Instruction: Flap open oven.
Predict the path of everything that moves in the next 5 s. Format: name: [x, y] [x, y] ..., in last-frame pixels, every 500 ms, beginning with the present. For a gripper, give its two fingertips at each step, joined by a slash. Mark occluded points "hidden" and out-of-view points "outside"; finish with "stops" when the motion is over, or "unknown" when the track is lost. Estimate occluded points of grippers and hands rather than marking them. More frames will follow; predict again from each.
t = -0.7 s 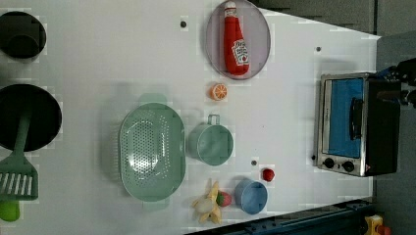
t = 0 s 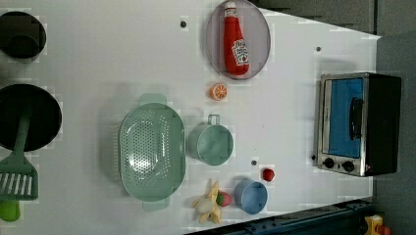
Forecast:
blue oven door with black handle: [344, 117] [344, 117] [344, 117] [344, 117] [344, 117] [344, 117] [344, 117] [344, 117] [344, 117] [331, 117] [318, 116]
black robot gripper: outside outside [393, 142]/[396, 138] [385, 134]/[387, 130] [374, 132]/[375, 128] [365, 128]/[367, 124] [357, 124]/[358, 121] [354, 124]/[355, 120] [351, 124]/[352, 120] [331, 123]/[332, 119] [311, 122]/[312, 118]

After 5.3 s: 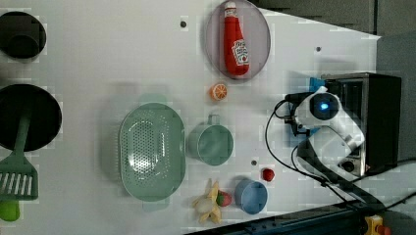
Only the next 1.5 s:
black robot gripper: [300, 121]/[301, 117] [297, 121]/[298, 117] [295, 117]/[296, 111] [308, 100]/[311, 91]

